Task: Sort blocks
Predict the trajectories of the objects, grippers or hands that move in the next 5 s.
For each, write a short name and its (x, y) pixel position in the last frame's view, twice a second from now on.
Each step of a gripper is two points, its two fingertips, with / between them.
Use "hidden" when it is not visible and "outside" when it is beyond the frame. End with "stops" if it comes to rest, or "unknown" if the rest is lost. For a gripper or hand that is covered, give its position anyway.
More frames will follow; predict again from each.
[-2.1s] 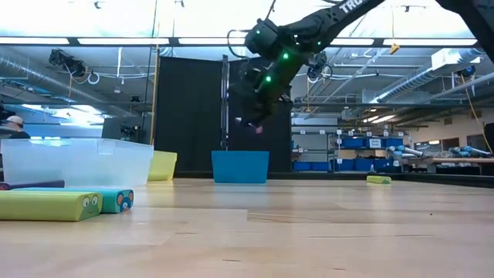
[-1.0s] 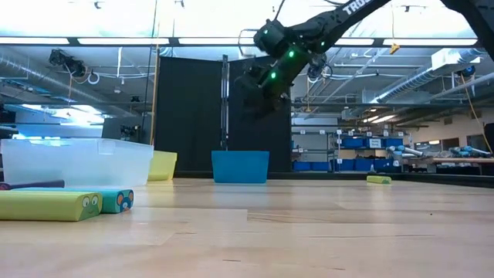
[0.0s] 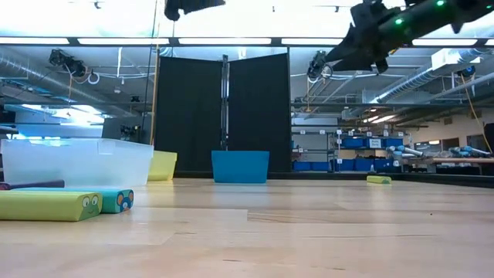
robot's left gripper: (226, 3)/outside (230, 24)/(234, 9) (273, 68)/(278, 56) (369, 112)/(389, 106) (480, 129)/outside outside outside outside outside outside outside
robot's right gripper: (324, 61)/(332, 70) (328, 66)/(333, 76) (336, 49)/(342, 60) (355, 28)/(360, 38) (366, 15)/(368, 26) (376, 2)/(376, 17) (380, 3)/(381, 17) stops

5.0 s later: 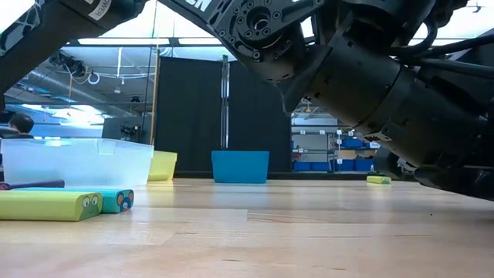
yellow-green block: hidden hidden (492, 144) (427, 115) (353, 110) (274, 120) (195, 130) (160, 142) (157, 151) hidden hidden
robot's left gripper: outside outside (464, 135)/(488, 137) (422, 117)/(439, 117) (293, 94)/(301, 92) (190, 91)/(196, 90) (159, 122)/(166, 122) (148, 145)/(155, 145) (143, 147)/(153, 147) (150, 137)/(162, 136) (162, 107)/(172, 101)
robot's right gripper: (380, 3)/(381, 15) outside/(382, 12) outside/(384, 10) outside/(385, 10) outside/(385, 10) outside/(384, 10) outside/(381, 11) (372, 4)/(379, 15) outside/(379, 12) (371, 7)/(378, 21) (359, 59)/(370, 68)

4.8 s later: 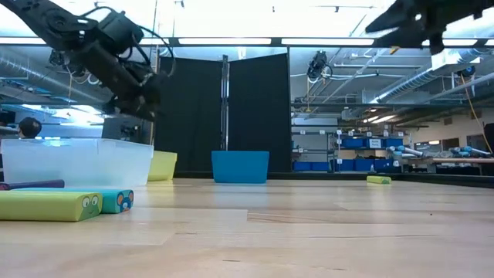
yellow-green block: (379, 180) (379, 180) (379, 180) (379, 180) (379, 180) (378, 180) (370, 172) (324, 136) (260, 117) (196, 97) (184, 101)
robot's left gripper: (156, 120)/(167, 116) (166, 97)/(173, 88) (166, 95)/(174, 86) (166, 95)/(174, 86) (166, 95)/(174, 86) (166, 95)/(174, 85) (167, 95)/(174, 85) (170, 89)/(177, 79) (182, 51)/(185, 37) (166, 2)/outside outside
robot's right gripper: (366, 32)/(374, 45) (371, 105)/(386, 110) (377, 146)/(394, 147) (369, 167)/(391, 167) (368, 183)/(388, 181) (371, 184)/(380, 184) (366, 178)/(375, 178) (318, 131)/(324, 135) (251, 93)/(257, 98) (190, 93)/(195, 98) (158, 102)/(163, 108)

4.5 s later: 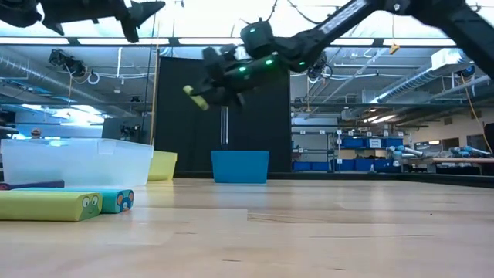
yellow-green block: (196, 97) (184, 101) (171, 105) (159, 108) hidden hidden hidden hidden hidden hidden hidden
robot's left gripper: (166, 2)/outside outside outside outside outside outside outside outside outside (176, 25)/(173, 8) (200, 56)/(196, 40)
robot's right gripper: (190, 93)/(195, 98) (158, 102)/(163, 108) (153, 117)/(158, 123) (154, 101)/(160, 107) (151, 95)/(158, 102) (145, 89)/(156, 101) (144, 78)/(152, 87) (144, 90)/(144, 90) (165, 68)/(165, 68) (266, 53)/(266, 53) (339, 47)/(339, 47)

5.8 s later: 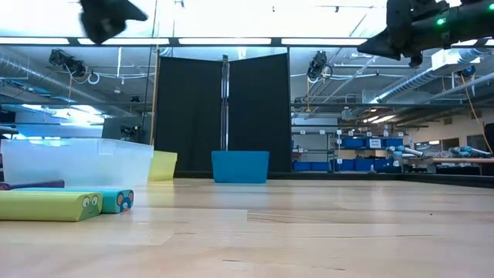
purple block: (31, 186) (31, 186) (31, 186) (31, 186) (32, 186) (34, 187) (55, 168) (82, 144) (214, 77) (245, 98) (247, 120)
robot's left gripper: (148, 20)/outside (61, 104)/(73, 92) (5, 154)/(27, 153) (5, 170)/(38, 169) (11, 175)/(52, 176) (10, 202)/(51, 206) (28, 203)/(44, 205) (81, 153)/(95, 153) (218, 77)/(229, 74) (251, 99)/(258, 97) (244, 122)/(256, 121)
robot's right gripper: (357, 49)/(357, 49) (355, 44)/(355, 44) (353, 41)/(353, 41) (353, 40)/(353, 40) (353, 41)/(353, 41) (352, 41)/(353, 42) (352, 41)/(353, 42) (352, 40)/(353, 40) (353, 37)/(353, 38) stops

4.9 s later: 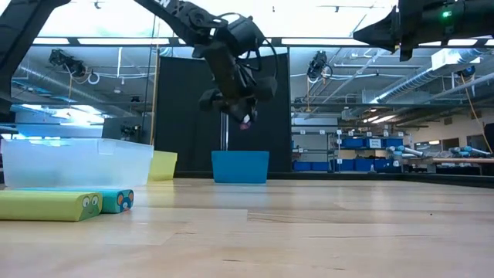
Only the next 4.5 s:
robot's left gripper: (245, 122)/(255, 121) (243, 113)/(259, 112) (205, 62)/(219, 59) (126, 62)/(141, 57) (79, 69)/(95, 62) (130, 48)/(144, 41) (153, 38)/(165, 35) (171, 44)/(178, 44) (178, 48)/(185, 51) (175, 57)/(181, 60)
robot's right gripper: (353, 36)/(353, 37) (353, 37)/(353, 38) (352, 38)/(353, 38) (352, 39)/(352, 39) (345, 51)/(345, 51) (344, 73)/(343, 75) (381, 93)/(383, 99) (480, 142)/(492, 147) outside outside

